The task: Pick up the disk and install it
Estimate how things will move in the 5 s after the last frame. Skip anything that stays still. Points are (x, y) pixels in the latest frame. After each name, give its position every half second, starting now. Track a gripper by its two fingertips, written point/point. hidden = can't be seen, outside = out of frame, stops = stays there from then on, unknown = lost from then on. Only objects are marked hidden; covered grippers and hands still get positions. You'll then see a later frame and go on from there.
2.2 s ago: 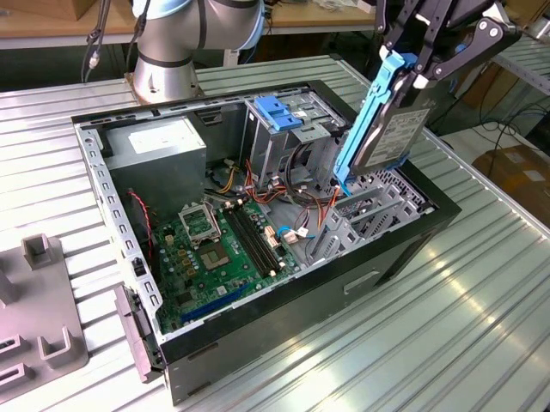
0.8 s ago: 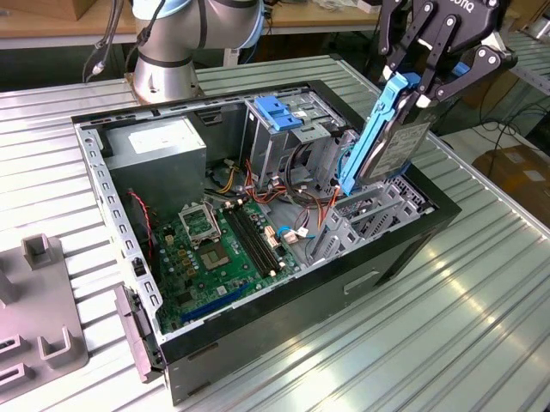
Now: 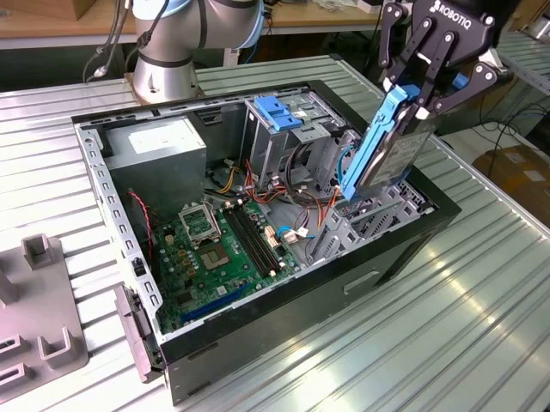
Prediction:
hard disk in blue caddy: (400, 142) (399, 149) (397, 155) (397, 157) (396, 160) stops
gripper: (389, 112)/(406, 127) (388, 120)/(404, 135) (387, 129)/(403, 144) (386, 131)/(402, 146) (385, 134)/(401, 149) stops

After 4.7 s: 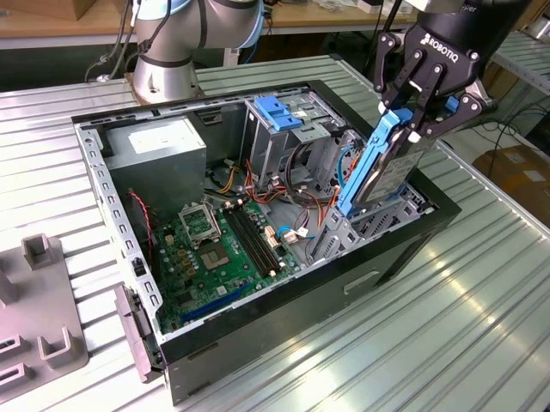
hard disk in blue caddy: (394, 161) (393, 164) (392, 166) (391, 167) (390, 169) (389, 171) (388, 173) (386, 175) (385, 177) (383, 180) (382, 182)
gripper: (384, 135)/(400, 150) (383, 135)/(399, 150) (382, 138)/(397, 153) (381, 140)/(396, 155) (380, 142)/(395, 157) (379, 144)/(394, 159) (378, 146)/(393, 161) (376, 149)/(391, 164) (375, 151)/(390, 166) (373, 155)/(388, 169) (372, 157)/(386, 172)

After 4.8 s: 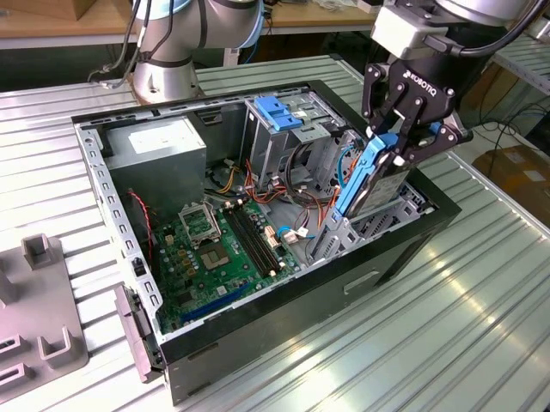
hard disk in blue caddy: (382, 181) (381, 184) (379, 187) (377, 190) (375, 194) (373, 198) (371, 201) (369, 205) (367, 208) (364, 213) (359, 221)
gripper: (372, 156)/(387, 171) (371, 158)/(385, 173) (370, 161)/(384, 176) (368, 165)/(381, 180) (365, 169)/(379, 183) (363, 173)/(376, 187) (361, 177)/(374, 192) (359, 181)/(372, 195) (356, 185)/(369, 199) stops

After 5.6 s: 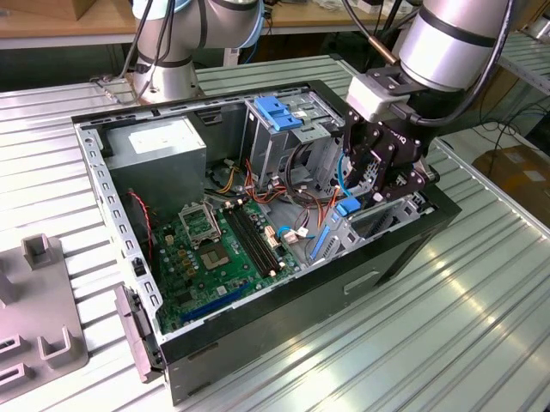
gripper: (354, 185)/(369, 203) (354, 185)/(369, 203) (356, 188)/(367, 201) (361, 194)/(362, 195) (362, 194)/(363, 194) (364, 193)/(364, 194) (364, 193)/(364, 194) (364, 193)/(364, 194) (366, 193)/(366, 193) (370, 191)/(370, 191) (373, 190)/(373, 190)

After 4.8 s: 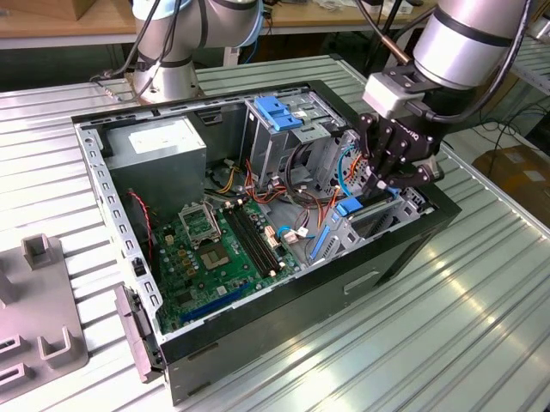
gripper: (372, 190)/(372, 191) (373, 190)/(373, 190) (377, 186)/(377, 186) (379, 182)/(380, 183) (381, 181)/(382, 182) (384, 180)/(384, 180) (386, 178)/(386, 178) (389, 176)/(389, 177) stops

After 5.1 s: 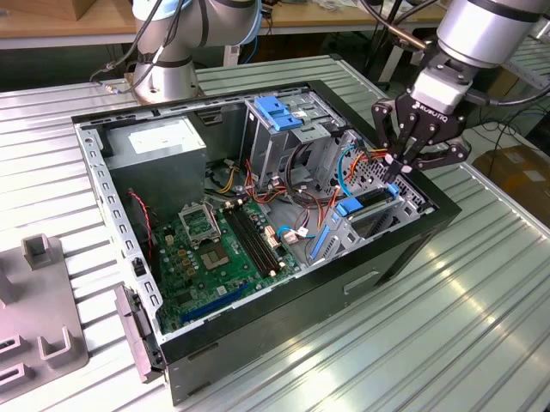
gripper: (391, 175)/(391, 175) (391, 175)/(391, 175) (394, 174)/(394, 174) (397, 172)/(397, 172) (399, 171)/(400, 171) (400, 170)/(400, 170) (401, 170)/(401, 170) (399, 169)/(404, 171) (399, 169)/(404, 171) stops

